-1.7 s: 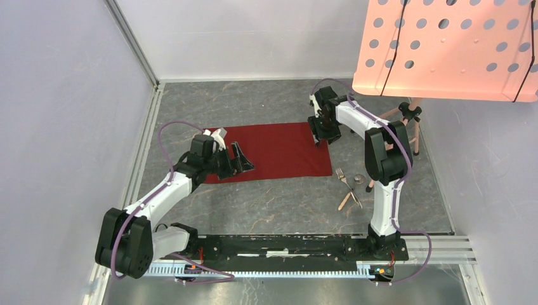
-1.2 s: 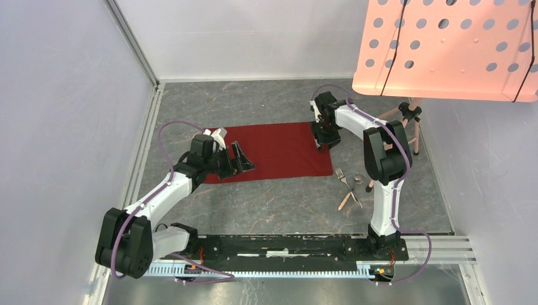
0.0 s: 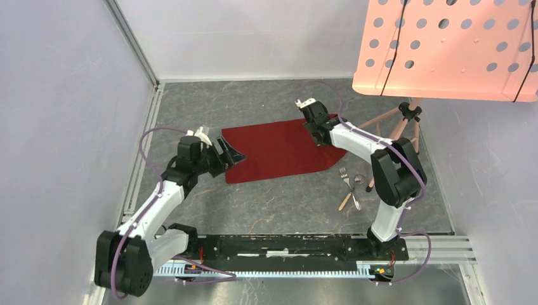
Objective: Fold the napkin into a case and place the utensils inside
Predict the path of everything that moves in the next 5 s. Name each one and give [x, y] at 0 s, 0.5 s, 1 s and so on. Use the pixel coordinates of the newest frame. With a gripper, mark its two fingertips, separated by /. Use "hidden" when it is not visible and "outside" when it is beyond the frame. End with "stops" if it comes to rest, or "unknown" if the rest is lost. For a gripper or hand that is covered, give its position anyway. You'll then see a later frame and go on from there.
dark red napkin: [283, 149] [265, 153] [257, 154] stops
robot's left gripper: [232, 166]/[245, 157] [216, 160]/[232, 152] [209, 161]/[226, 154] [208, 163]/[225, 156] [209, 163]/[227, 156] [218, 165]/[234, 157] stops
robot's right gripper: [324, 137]/[324, 137] [265, 146]/[265, 146] [245, 153]/[245, 153] [242, 150]/[242, 150] [236, 152]/[247, 146] [256, 139]/[266, 137] [251, 137]/[258, 137] [214, 129]/[222, 130] [251, 134]/[262, 131] [248, 146]/[257, 142] [238, 165]/[246, 163]

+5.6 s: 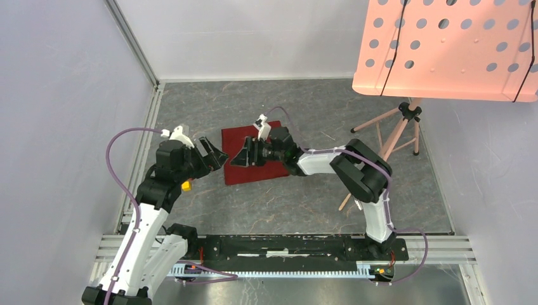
dark red napkin: [256, 153] [254, 153] [268, 151] [276, 149] [278, 153] [285, 165] stops
robot's left gripper: [210, 163]/[227, 155] [224, 165]/[239, 156] [239, 148]/[252, 139] [241, 135]/[256, 128] [245, 155]/[257, 150] [245, 178]/[260, 173] [252, 184]/[259, 181] [255, 187]/[256, 187] [253, 187]/[253, 187] [247, 191]/[252, 189] [248, 189]/[252, 188]
robot's right gripper: [232, 162]/[241, 161] [265, 167]/[267, 166] [302, 150]/[302, 150] [290, 153]/[297, 151] [290, 164]/[296, 161] [294, 170]/[300, 167] [298, 173]/[304, 170] [299, 174]/[306, 171] [301, 178]/[308, 175] [298, 183]/[305, 180] [261, 162]/[269, 161]

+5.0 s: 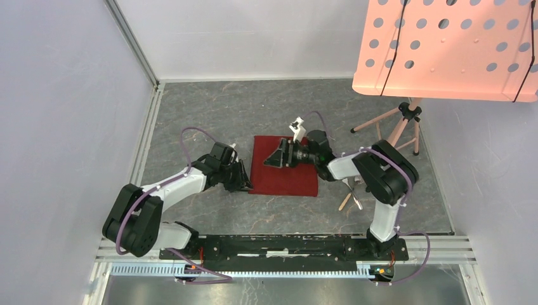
robot's left gripper: [249, 189]/[252, 188] [247, 191]/[249, 190] [247, 190]/[249, 190] [247, 189]/[248, 189] [240, 185]/[250, 183] [246, 179]/[256, 177] [247, 183]/[253, 182] [247, 184]/[251, 183] [250, 183]/[250, 183] [248, 190]/[249, 190] [248, 190]/[248, 190]
robot's right gripper: [264, 163]/[273, 162] [247, 158]/[254, 159] [244, 146]/[251, 146] [243, 134]/[251, 134] [259, 141]/[269, 137] [300, 177]/[307, 175] [311, 188]/[315, 187] [312, 188]/[315, 187] [314, 187]/[314, 187] stops

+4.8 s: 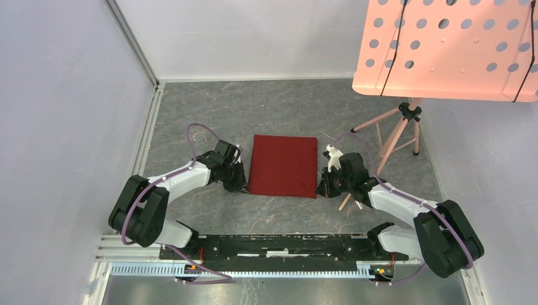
robot's left gripper: [248, 191]/[248, 191] [249, 187]/[249, 187] [248, 186]/[251, 185] [250, 186]/[250, 186] [250, 184]/[250, 184] [249, 185]/[249, 185] [249, 182]/[249, 182] [245, 185]/[248, 184] [252, 180]/[254, 179] [252, 187]/[254, 187] [252, 187]/[254, 187]
robot's right gripper: [315, 191]/[315, 191] [315, 191]/[315, 191] [314, 190]/[314, 190] [314, 190]/[314, 190] [314, 189]/[314, 189] [314, 189]/[314, 189] [313, 185]/[313, 185] [313, 187]/[315, 186] [306, 181]/[309, 180] [300, 177]/[307, 174] [252, 145]/[260, 143]

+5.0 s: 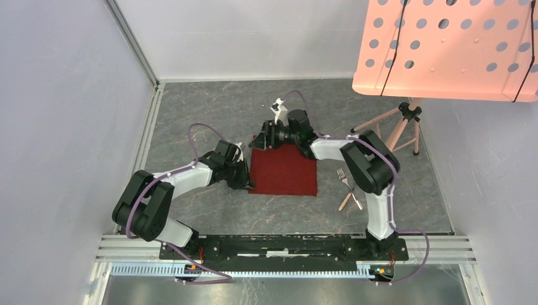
robot's left gripper: [252, 187]/[254, 187] [252, 188]/[254, 187] [250, 184]/[256, 183] [266, 148]/[274, 145] [259, 143]/[266, 139] [257, 144]/[266, 139] [264, 165]/[276, 164] [287, 190]/[300, 195] [305, 191]/[314, 196] [309, 190]/[315, 193] [311, 186]/[317, 189]
robot's right gripper: [251, 145]/[258, 143] [242, 135]/[250, 134] [255, 126]/[266, 122] [282, 145]/[292, 142] [290, 144]/[300, 143] [307, 140]/[319, 139] [310, 169]/[322, 165] [322, 174]/[337, 171] [335, 173]/[353, 172] stops

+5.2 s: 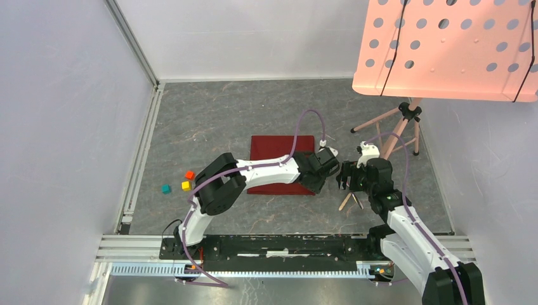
robot's left gripper: [311, 186]/[317, 190] [312, 187]/[315, 189] [311, 187]/[316, 189] [311, 184]/[315, 187] [310, 183]/[310, 183] [284, 163]/[284, 163] [272, 147]/[272, 147] [265, 140]/[265, 140] [262, 137]/[262, 137] [259, 137]/[259, 137] [257, 134]/[259, 136]

